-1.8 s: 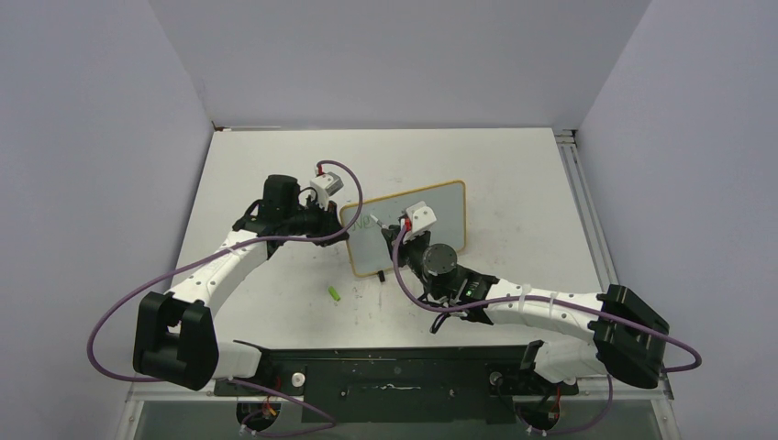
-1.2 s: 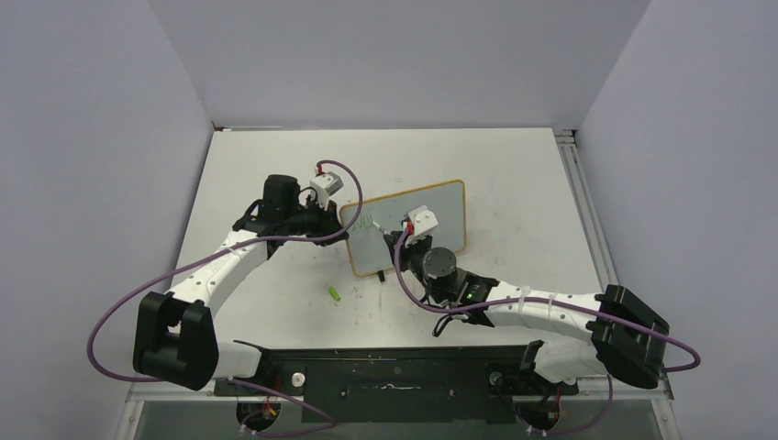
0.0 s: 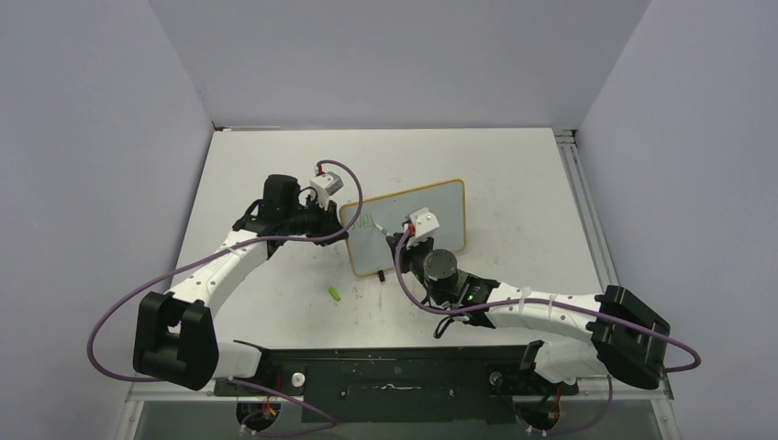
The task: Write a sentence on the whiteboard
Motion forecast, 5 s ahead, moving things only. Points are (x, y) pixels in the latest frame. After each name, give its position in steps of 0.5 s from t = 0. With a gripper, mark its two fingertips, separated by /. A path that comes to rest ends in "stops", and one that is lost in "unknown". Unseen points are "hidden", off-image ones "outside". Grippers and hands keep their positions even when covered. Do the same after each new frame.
white marker pen: (390, 237) (390, 229) (390, 228) (392, 233) (394, 237) (395, 239) (396, 241) (396, 232) (395, 227) (397, 226) (406, 223)
robot's right gripper: (389, 235)/(394, 233) (389, 227)/(394, 224) (389, 226)/(394, 224) (391, 233)/(397, 230) (393, 236)/(398, 233) (394, 238)/(399, 236) (395, 239)/(400, 236) (394, 230)/(399, 228) (393, 225)/(398, 223) (393, 225)/(398, 223) (401, 220)/(406, 217)

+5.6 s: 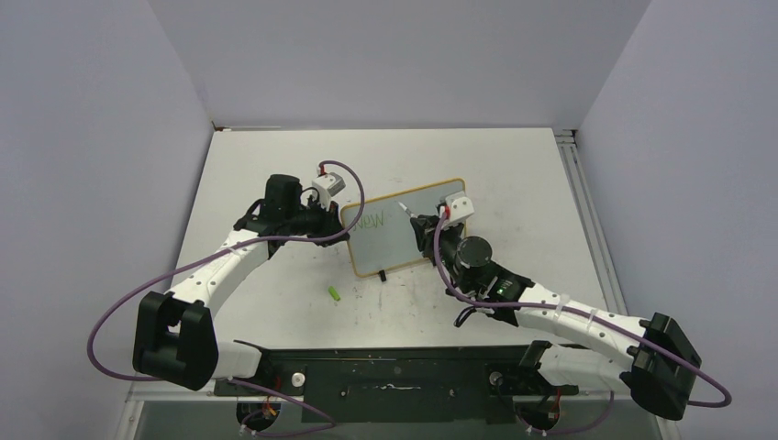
white marker pen: (416, 220) (414, 223) (412, 223) (413, 224) (413, 230) (413, 230) (412, 228) (412, 228) (413, 233) (412, 238) (410, 242)
robot's right gripper: (413, 218)/(418, 216) (411, 221)/(416, 219) (410, 220)/(415, 218) (411, 221)/(417, 219) (410, 227)/(416, 225) (409, 229)/(414, 227) (410, 226)/(415, 224) (410, 225)/(416, 222) (411, 232)/(416, 230) (410, 238)/(415, 236) (407, 240)/(412, 238)

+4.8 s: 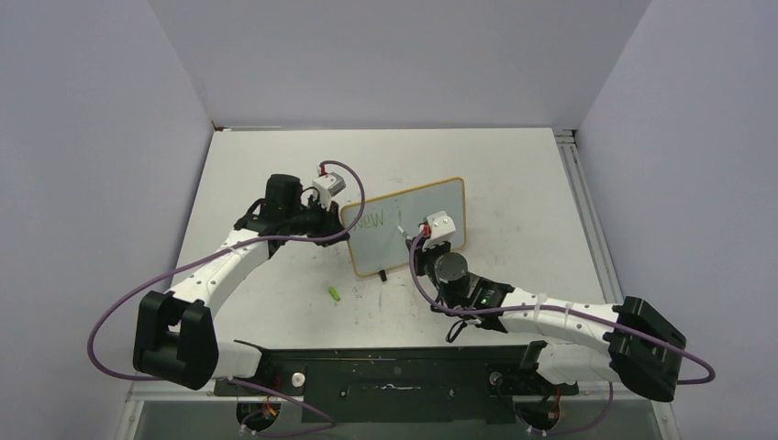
white marker pen: (411, 242) (413, 234) (421, 224) stops
robot's right gripper: (408, 240)/(413, 238) (413, 228)/(418, 226) (422, 219)/(428, 217) stops

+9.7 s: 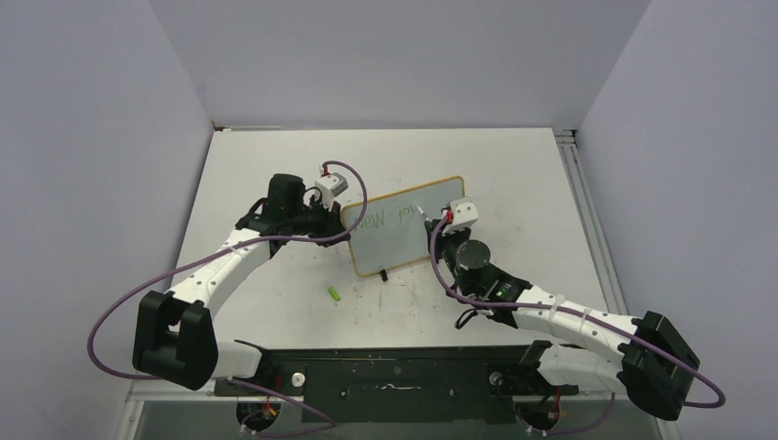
white marker pen: (430, 222) (426, 225) (421, 234) (428, 229) (430, 226) (429, 224) (428, 224) (425, 230) (423, 237) (424, 242) (435, 227)
robot's right gripper: (427, 221)/(432, 220) (423, 224)/(429, 222) (417, 236)/(422, 234) (430, 226)/(435, 225) (427, 224)/(432, 222) (426, 222)/(431, 220) (425, 222)/(430, 220) (422, 228)/(427, 226) (420, 238)/(425, 236) (420, 243)/(425, 241) (435, 223)/(440, 222)

